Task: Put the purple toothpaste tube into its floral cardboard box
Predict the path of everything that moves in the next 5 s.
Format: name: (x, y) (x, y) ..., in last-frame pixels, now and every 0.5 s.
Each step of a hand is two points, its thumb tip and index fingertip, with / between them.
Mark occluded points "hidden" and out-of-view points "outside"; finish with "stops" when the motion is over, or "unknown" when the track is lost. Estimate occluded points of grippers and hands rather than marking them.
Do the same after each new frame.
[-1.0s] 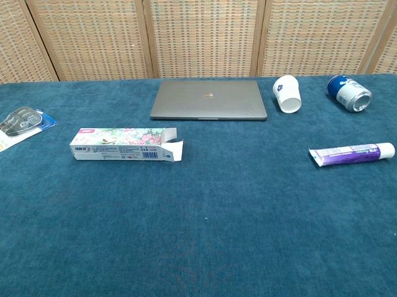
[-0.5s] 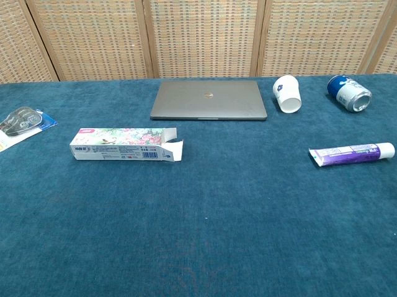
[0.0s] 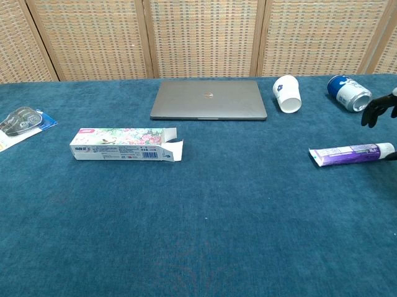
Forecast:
purple toothpaste tube: (352, 154) (352, 154) (352, 153) (354, 140) (362, 120) (370, 111) (376, 90) (381, 50) hidden (332, 0) (329, 7)
floral cardboard box: (124, 144) (124, 144) (124, 144) (124, 144) (124, 144) (125, 143) (129, 138) (173, 90) (216, 68) (233, 61) (247, 62)
left robot hand: outside outside outside outside (26, 138)/(63, 70) (101, 152)/(131, 104) (123, 146)/(139, 119) (159, 104)/(173, 68) (197, 89)/(212, 44) (215, 82)/(231, 37) (230, 80)/(247, 32)
right robot hand: (385, 158)/(363, 124) (363, 158)/(349, 134) (362, 160)/(353, 144) (363, 145)/(359, 131) (373, 125)/(368, 108) (389, 116)/(383, 99) (396, 94)/(394, 77) outside outside outside outside

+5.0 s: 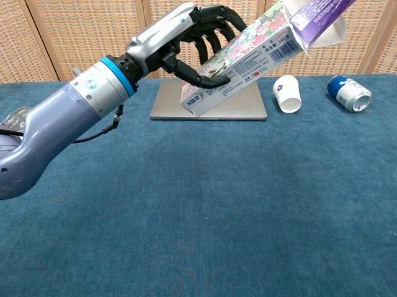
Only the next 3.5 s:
purple toothpaste tube: (329, 7) (318, 14) (305, 14) hidden hidden hidden hidden hidden
floral cardboard box: (247, 62) (248, 65) (249, 59) (252, 51) (251, 45) (231, 55) (178, 112) (167, 146)
left robot hand: (230, 80)/(247, 32) (232, 82)/(249, 35) (234, 77)/(249, 31) (239, 67)/(250, 21) (239, 62)/(248, 16) (218, 72)/(229, 29) (166, 121)/(185, 86) (151, 144)/(177, 98)

